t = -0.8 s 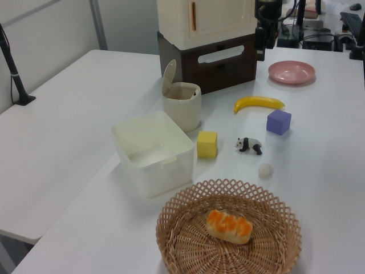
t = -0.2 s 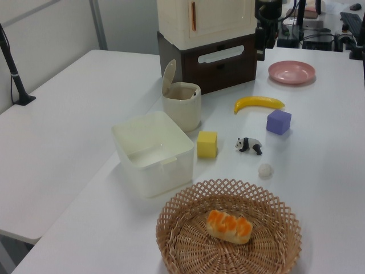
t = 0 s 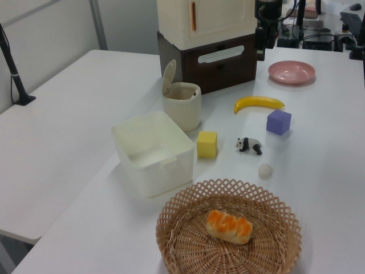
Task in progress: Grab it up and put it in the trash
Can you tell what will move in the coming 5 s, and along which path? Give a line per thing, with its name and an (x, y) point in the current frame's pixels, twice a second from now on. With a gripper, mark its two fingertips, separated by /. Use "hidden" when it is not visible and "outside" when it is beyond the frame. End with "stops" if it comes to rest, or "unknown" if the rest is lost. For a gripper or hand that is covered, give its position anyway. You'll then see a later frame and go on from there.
white crumpled paper ball: (265, 170) (265, 170) (265, 170) (265, 170) (265, 170) (264, 170) (260, 169) (259, 168) (252, 162) (207, 106) (184, 88)
gripper: (270, 49)/(262, 61) (270, 50)/(262, 61) (260, 54)/(251, 66) (255, 73)/(249, 86) (275, 126)/(280, 142) (275, 171)/(279, 189) (262, 162)/(267, 179) (258, 168)/(261, 177) (256, 168)/(258, 174) (204, 104)/(203, 109) (176, 73)/(172, 77)

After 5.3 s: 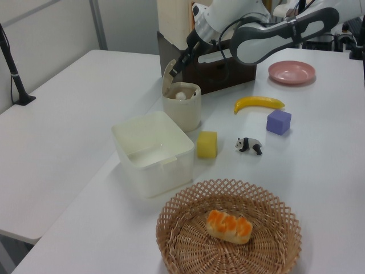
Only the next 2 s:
gripper: (178, 69)/(173, 75) (186, 62)/(173, 72) (244, 56)/(230, 68) (260, 58)/(248, 70) (260, 59)/(248, 71)

